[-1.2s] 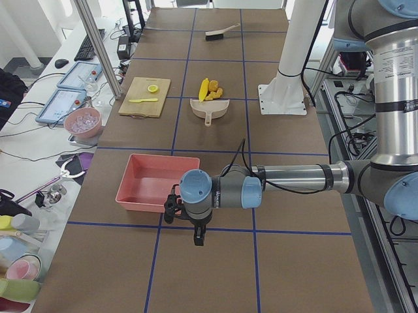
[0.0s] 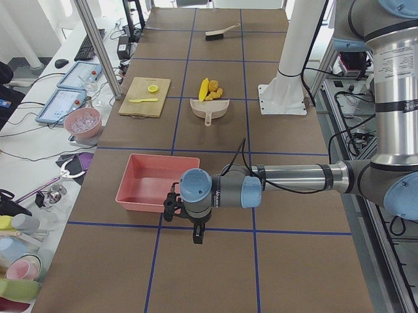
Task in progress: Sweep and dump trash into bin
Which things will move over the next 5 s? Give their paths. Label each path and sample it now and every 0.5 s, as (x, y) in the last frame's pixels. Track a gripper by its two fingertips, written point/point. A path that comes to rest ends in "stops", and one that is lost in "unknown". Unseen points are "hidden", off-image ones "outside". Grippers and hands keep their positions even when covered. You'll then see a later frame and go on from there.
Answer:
robot's left gripper: (200, 237)/(203, 213) (199, 236)/(202, 212) (194, 230)/(199, 207) (172, 194)/(183, 174) (163, 134)/(178, 123) (173, 101)/(190, 94) (183, 88)/(200, 85) (185, 101)/(202, 102) (197, 106)/(213, 108) (200, 110)/(216, 110) (200, 113)/(215, 113)
robot's right gripper: (213, 2)/outside (212, 2)/outside (210, 2)/outside (209, 3)/outside (209, 4)/outside (214, 12)/(213, 7) (228, 19)/(227, 14) (233, 23)/(233, 19) (236, 29)/(235, 24) (238, 32)/(237, 27) (238, 33)/(237, 29)

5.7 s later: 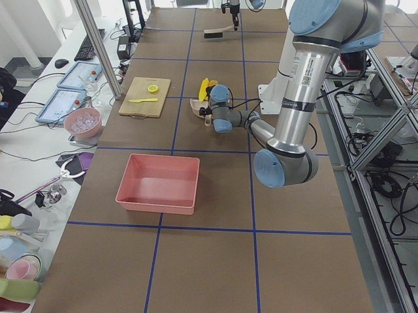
hand brush with black bristles: (217, 32) (215, 44) (214, 56) (217, 66) (219, 73) (220, 79) (222, 85) (223, 88) (224, 90) (224, 91) (224, 87)
yellow corn cob: (204, 89) (204, 89) (204, 89) (204, 89) (203, 91) (202, 93) (201, 99) (201, 101) stops
robot's right gripper: (237, 31)/(237, 30) (235, 37)/(235, 36) (235, 55)/(235, 53) (239, 66)/(239, 64) (239, 73)/(239, 70) (242, 78)/(242, 76) (244, 84)/(243, 82) (245, 87)/(245, 85) (244, 91)/(244, 89) (245, 91)/(244, 89) (246, 86)/(246, 84)

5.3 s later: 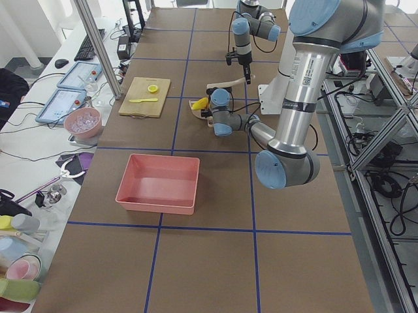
beige dustpan: (208, 111) (208, 111) (208, 111) (208, 110) (208, 110) (208, 109) (205, 105) (192, 99) (177, 92) (166, 93) (163, 105)
hand brush with black bristles: (223, 85) (217, 72) (210, 59) (208, 49) (211, 42) (213, 35) (214, 33) stops
yellow corn cob: (201, 104) (201, 104) (201, 104) (201, 103) (201, 102) (201, 101) (199, 98) (186, 92) (172, 85) (162, 89) (159, 108)
knobbly ginger root: hidden hidden hidden hidden hidden hidden hidden hidden hidden (179, 87) (172, 99)
brown potato: hidden hidden hidden hidden hidden hidden hidden hidden hidden (173, 87) (168, 103)
robot's left gripper: (206, 116)/(219, 116) (207, 116)/(216, 116) (208, 116)/(216, 116) (208, 116)/(215, 116) (209, 115)/(214, 115) (209, 115)/(214, 115) (207, 111)/(213, 111) (192, 102)/(198, 102) (179, 96)/(185, 96) (174, 98)/(179, 98) (167, 106)/(171, 103)
robot's right gripper: (248, 84)/(247, 82) (244, 73)/(244, 70) (234, 60)/(234, 58) (228, 47)/(228, 45) (232, 39)/(232, 37) (233, 36)/(233, 34) (233, 34)/(233, 32) (235, 33)/(235, 32) (236, 33)/(236, 32) (236, 34)/(236, 31) (233, 29)/(233, 25)

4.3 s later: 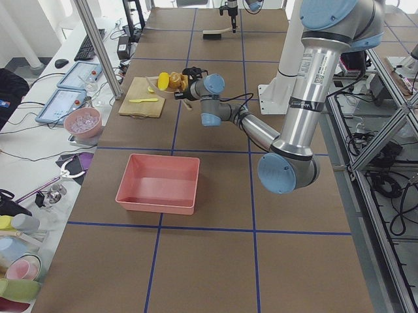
beige dustpan: (168, 88) (164, 100) (161, 112) (157, 125) (162, 127) (168, 130) (170, 130) (166, 126) (162, 123) (159, 116) (156, 104)
yellow corn cob: (163, 82) (160, 100) (157, 119) (154, 138) (159, 163) (164, 188) (167, 202) stops
knobbly ginger root: (182, 83) (175, 94) (167, 106) (159, 117) (165, 127) (172, 137) (176, 149) (175, 163) (174, 177) (174, 186) (174, 186)
brown potato: (174, 80) (170, 97) (166, 113) (162, 130) (169, 139) (178, 149) (183, 160) (184, 172) (186, 185) (187, 193) (187, 193)
robot's left gripper: (176, 98)/(182, 97) (169, 101)/(174, 100) (167, 119)/(171, 114) (176, 132)/(177, 125) (186, 132)/(183, 125) (189, 120)/(185, 115) (188, 120)/(184, 116) (189, 124)/(185, 120) (187, 119)/(183, 113) (181, 113)/(180, 106) (176, 112)/(178, 105)
robot's right gripper: (236, 33)/(236, 32) (235, 32)/(235, 28) (231, 26)/(230, 21) (222, 14)/(220, 8) (220, 10)/(219, 4) (220, 9)/(218, 3) (219, 9)/(217, 3) stops

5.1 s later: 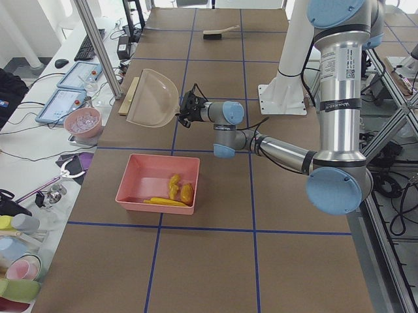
beige dustpan: (155, 100) (167, 101) (179, 102) (191, 103) (198, 106) (205, 110) stops
robot's left gripper: (176, 114)/(178, 107) (174, 113)/(179, 110) (177, 110)/(183, 110) (198, 117)/(204, 116) (204, 119)/(210, 119) (202, 119)/(207, 120) (200, 120)/(206, 121) (189, 117)/(205, 118) (165, 126)/(183, 125) (141, 165)/(160, 157) (153, 218)/(164, 196)

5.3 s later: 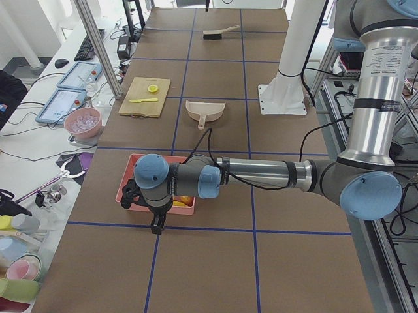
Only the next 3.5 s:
robot's left gripper: (162, 228)/(168, 204) (170, 238)/(174, 213) stops

